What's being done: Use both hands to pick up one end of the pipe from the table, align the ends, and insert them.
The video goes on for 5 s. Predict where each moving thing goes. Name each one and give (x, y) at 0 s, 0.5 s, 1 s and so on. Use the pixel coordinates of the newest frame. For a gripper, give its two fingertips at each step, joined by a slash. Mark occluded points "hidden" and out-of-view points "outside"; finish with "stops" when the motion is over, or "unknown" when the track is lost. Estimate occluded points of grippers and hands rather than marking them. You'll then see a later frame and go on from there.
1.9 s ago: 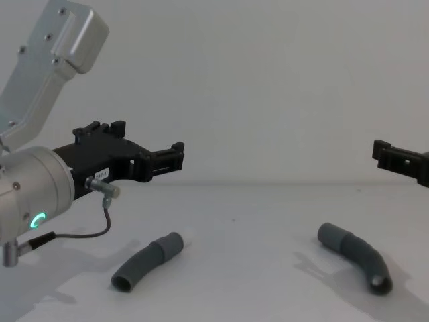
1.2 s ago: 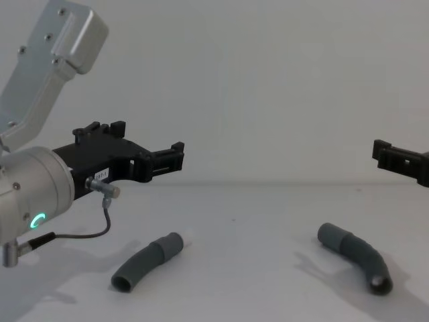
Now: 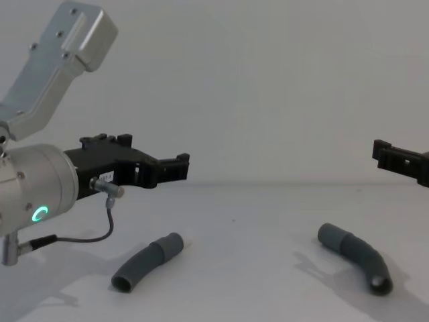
robot's left gripper: (127, 140)/(182, 160) (121, 170)/(174, 189) (115, 180)/(163, 201) (116, 199)/(162, 218) (121, 215)/(166, 233) (128, 223)/(173, 240) (134, 228)/(178, 246) (137, 235)/(181, 253) (143, 240)/(177, 254) (151, 244)/(167, 250) (152, 243)/(167, 250)
robot's right gripper: (380, 154)/outside (380, 154)/outside (380, 154)/outside (380, 154)/outside (380, 154)/outside (380, 154)/outside (380, 154)/outside (380, 154)/outside (380, 154)/outside (380, 154)/outside (369, 147)/(428, 135)

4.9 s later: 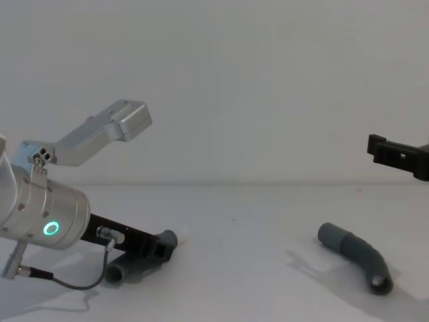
robot's right gripper: (374, 148)/outside (351, 155)/(404, 140) (347, 188)/(394, 172) (352, 222)/(396, 203) (352, 245)/(394, 225) (348, 258)/(390, 238) (344, 268)/(387, 249) (344, 271)/(386, 252) (352, 267)/(377, 256) (360, 265)/(372, 259) (359, 260)/(371, 254)

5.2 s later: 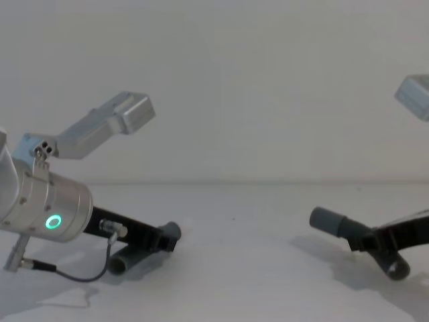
gray hose with white connector: (149, 246) (146, 211) (139, 193) (142, 174) (147, 166) (156, 166) (163, 170) (165, 176) (166, 182) (168, 188) (172, 192)
gray hose with gray socket: (361, 238) (357, 188) (357, 168) (356, 177) (352, 184) (353, 193) (353, 195) (348, 193) (341, 193) (336, 194) (333, 192)
robot's left gripper: (155, 234)/(171, 240) (153, 200)/(168, 207) (148, 181)/(162, 191) (155, 160)/(167, 172) (164, 154)/(175, 168) (176, 155)/(186, 169) (184, 159)/(193, 173) (186, 165)/(195, 180) (189, 171)/(197, 186) (191, 176)/(199, 192) (194, 181)/(202, 197)
robot's right gripper: (358, 247)/(370, 241) (351, 196)/(362, 190) (349, 178)/(357, 169) (348, 189)/(352, 177) (343, 197)/(346, 184) (345, 206)/(347, 192) (344, 208)/(346, 194) (339, 205)/(341, 190) (332, 207)/(333, 192) (327, 207)/(328, 192) (323, 205)/(325, 190)

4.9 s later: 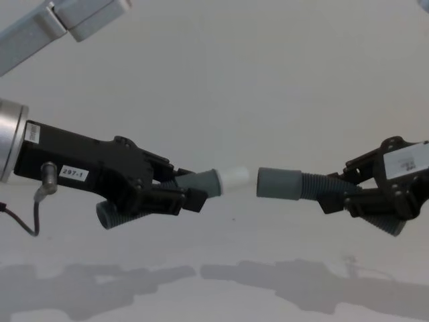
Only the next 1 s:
gray hose with white connector: (170, 192) (177, 194) (185, 198)
robot's left gripper: (193, 181)/(201, 197) (199, 183)/(207, 198) (208, 188)/(216, 203)

